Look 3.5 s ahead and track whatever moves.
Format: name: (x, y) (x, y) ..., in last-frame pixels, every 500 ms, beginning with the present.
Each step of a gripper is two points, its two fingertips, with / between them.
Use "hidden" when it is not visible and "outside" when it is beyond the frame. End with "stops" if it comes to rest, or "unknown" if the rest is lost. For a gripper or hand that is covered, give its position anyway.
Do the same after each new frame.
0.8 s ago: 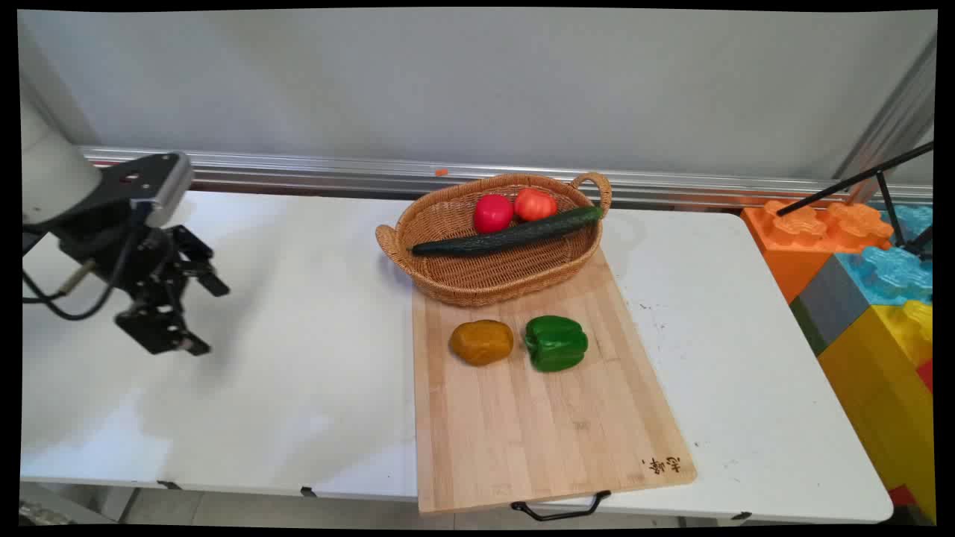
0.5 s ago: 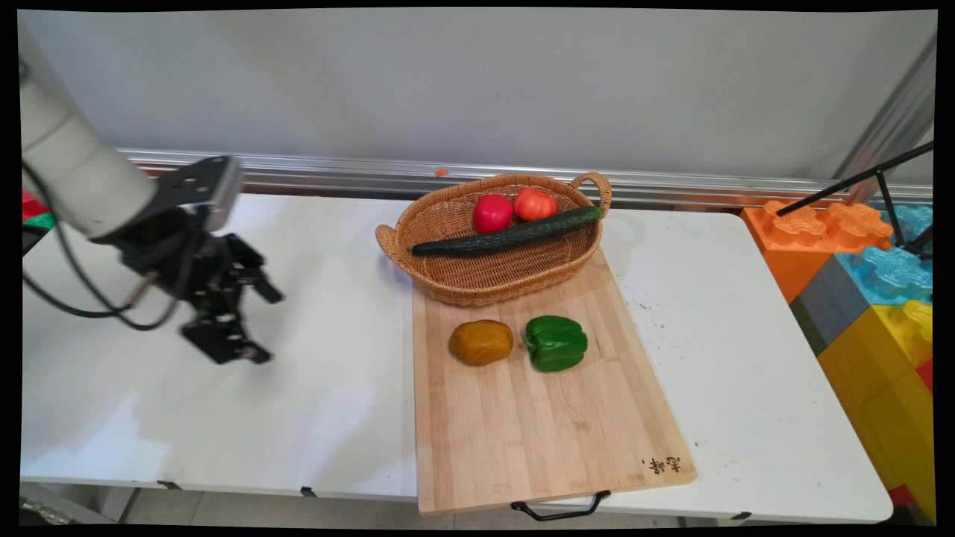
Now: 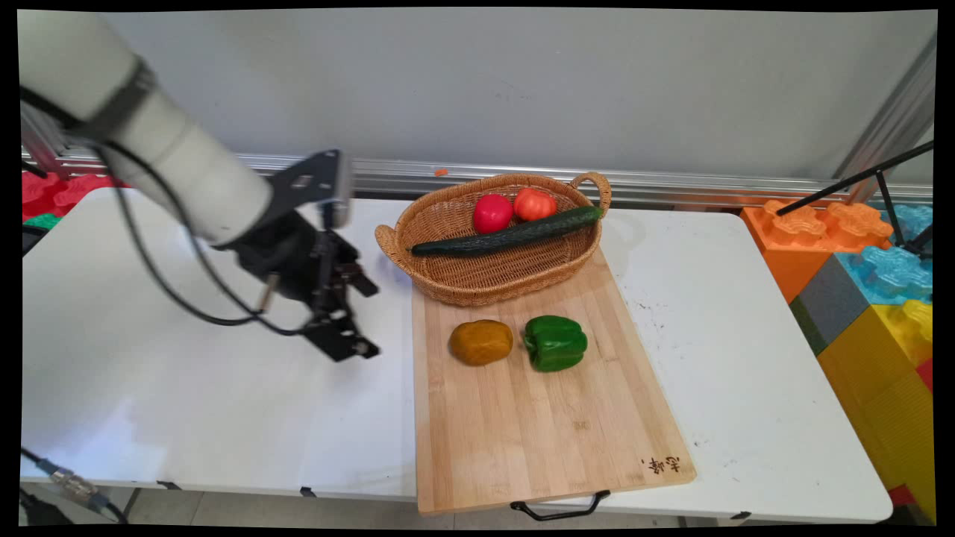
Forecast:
yellow-brown potato: (480, 342) (480, 342) (480, 342) (492, 326) (505, 308) (520, 286) (537, 212) (533, 220)
black robot gripper: (376, 291)/(378, 354) (445, 295)/(450, 356) (473, 306)/(480, 363) (488, 296)/(495, 348) (503, 282)/(509, 329) (518, 266)/(525, 307) (531, 194)/(539, 234) (528, 204)/(536, 241)

